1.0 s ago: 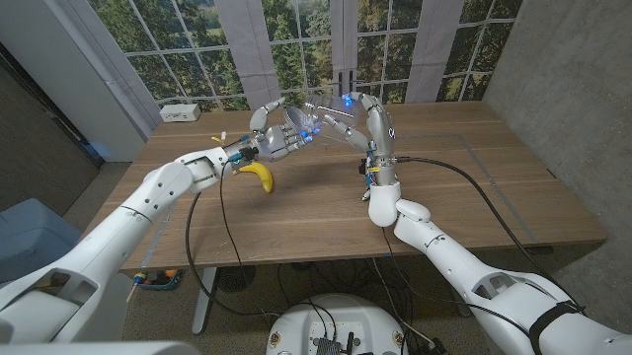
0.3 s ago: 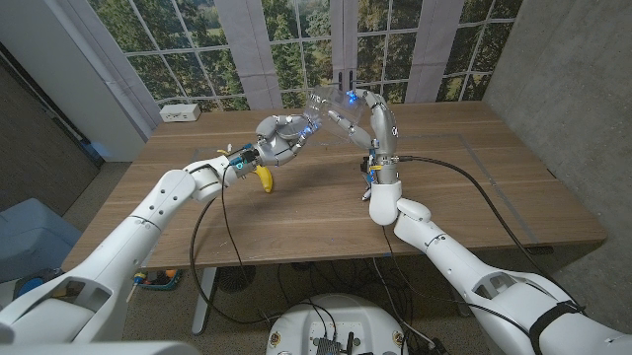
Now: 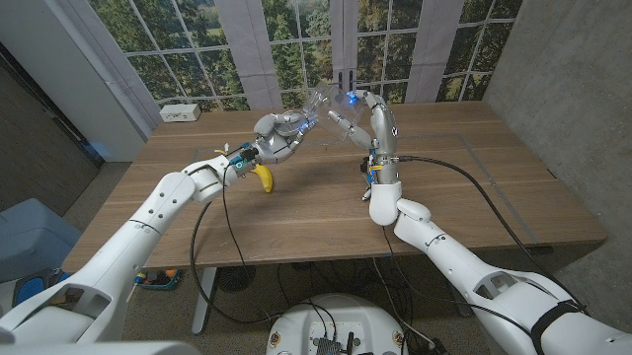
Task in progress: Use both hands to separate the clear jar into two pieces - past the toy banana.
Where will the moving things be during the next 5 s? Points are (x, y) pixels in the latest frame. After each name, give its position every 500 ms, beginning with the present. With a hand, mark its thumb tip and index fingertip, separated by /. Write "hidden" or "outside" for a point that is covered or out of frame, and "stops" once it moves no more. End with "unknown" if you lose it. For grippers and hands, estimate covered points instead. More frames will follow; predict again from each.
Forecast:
clear plastic jar: (333, 110) (338, 110) (344, 110) (344, 119) (343, 125) (342, 127) (339, 130) (334, 137) (330, 147) (329, 153) (329, 158)
round silver jar lid: (289, 122) (278, 119) (263, 116) (251, 115) (242, 123) (235, 130) (225, 137) (219, 144) (222, 157) (232, 173) (241, 182)
left robot hand: (289, 117)/(312, 120) (278, 114)/(301, 118) (264, 111)/(286, 115) (252, 110)/(275, 117) (245, 116)/(264, 128) (236, 122)/(256, 139) (226, 130)/(242, 152) (221, 138)/(233, 166) (224, 148)/(228, 176) (228, 157)/(225, 183) (232, 156)/(221, 185)
right robot hand: (330, 112)/(351, 95) (338, 107)/(354, 95) (343, 106)/(359, 96) (343, 114)/(357, 105) (340, 120)/(354, 107) (338, 123)/(354, 108) (333, 127)/(350, 111) (325, 136)/(343, 118) (320, 145)/(340, 127) (319, 151)/(338, 134) (319, 158)/(336, 140)

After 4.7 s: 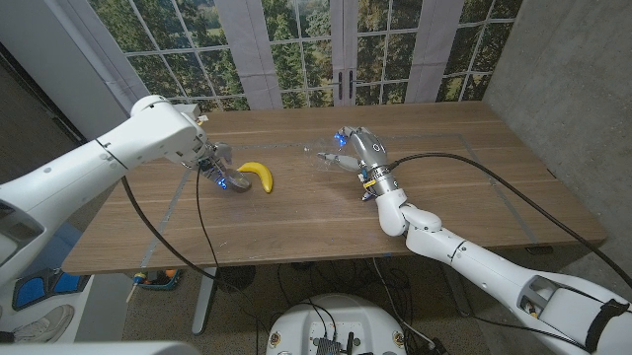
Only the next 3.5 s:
left robot hand: (229, 161)/(224, 186) (235, 152)/(219, 185) (235, 133)/(219, 168) (236, 121)/(224, 152) (238, 115)/(223, 138) (241, 110)/(222, 112) (243, 108)/(228, 96) (245, 106)/(239, 88)
right robot hand: (319, 154)/(337, 137) (319, 161)/(336, 143) (321, 165)/(337, 146) (324, 163)/(340, 145) (324, 153)/(343, 138) (328, 140)/(342, 127) (340, 130)/(345, 117) (357, 120)/(352, 106)

